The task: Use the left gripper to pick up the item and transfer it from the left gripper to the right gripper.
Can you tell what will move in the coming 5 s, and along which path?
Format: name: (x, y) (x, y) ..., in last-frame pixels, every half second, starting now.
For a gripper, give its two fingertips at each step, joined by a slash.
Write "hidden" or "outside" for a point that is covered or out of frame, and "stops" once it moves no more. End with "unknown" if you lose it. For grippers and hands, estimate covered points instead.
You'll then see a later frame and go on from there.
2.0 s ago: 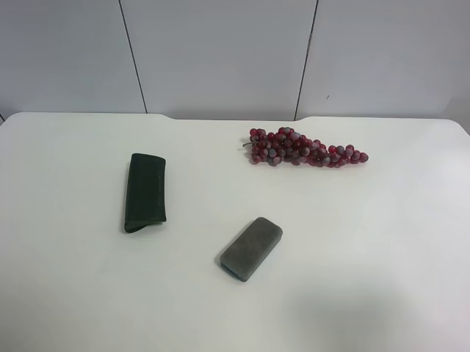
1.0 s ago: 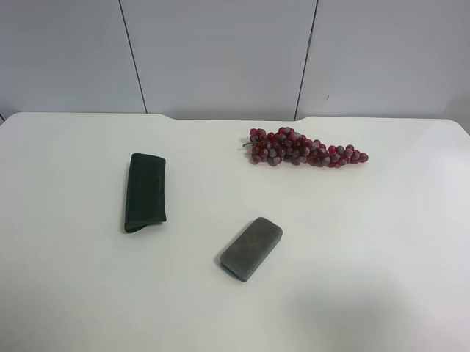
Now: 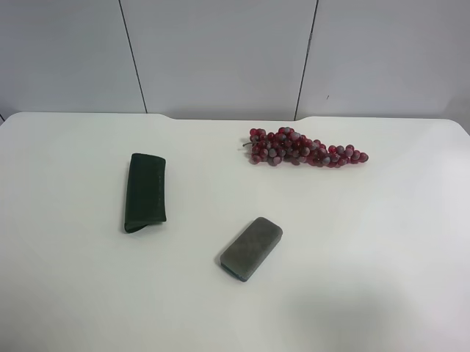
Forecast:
black leather glasses case: (145, 192) (145, 192) (145, 192) (145, 192) (145, 192) (145, 192) (145, 192) (145, 192) (142, 163) (150, 151) (190, 194)
left gripper: outside outside (42, 204)/(115, 190) (85, 219)/(150, 203) (109, 227)/(169, 213) (118, 227)/(172, 216) (123, 225)/(170, 218) (127, 223)/(168, 219) (117, 198)/(161, 197) (112, 188)/(152, 197) (135, 223)/(157, 251)

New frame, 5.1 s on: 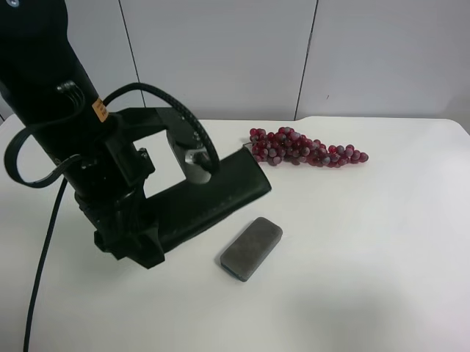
black leather glasses case: (200, 204) (220, 215) (232, 208) (244, 180) (260, 147) (273, 143) (280, 140) (278, 142) (276, 146) stops
left gripper: (141, 232)/(158, 264) (155, 234)/(167, 271) (166, 225)/(178, 263) (175, 203)/(190, 242) (187, 178)/(207, 218) (197, 175)/(220, 220) (201, 169)/(228, 221) (191, 157)/(225, 220) (139, 124)/(172, 200) (54, 73)/(76, 169) outside
right gripper: outside outside outside outside (345, 123)/(390, 143) (303, 122)/(341, 147) (282, 125)/(306, 147) (287, 131)/(296, 143) (286, 134)/(296, 146) stops

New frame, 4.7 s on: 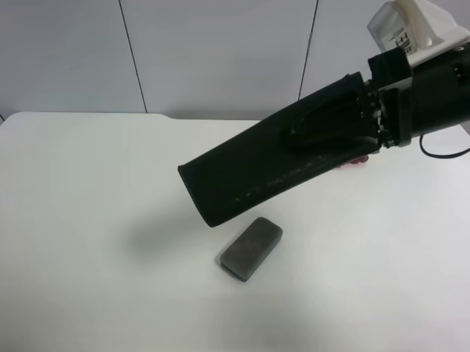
black leather glasses case: (275, 151) (277, 147) (278, 142) (293, 165) (345, 148) (365, 156) (364, 184) (360, 201) (356, 210) (350, 225) (344, 240)
right gripper: (288, 139)/(297, 151) (287, 135)/(297, 147) (286, 131)/(296, 142) (300, 151)/(309, 162) (349, 136)/(358, 146) (366, 143)/(375, 151) (364, 167)/(373, 174) (359, 183)/(369, 189) (359, 180)/(377, 184) (361, 172)/(392, 174) (363, 165)/(408, 164)

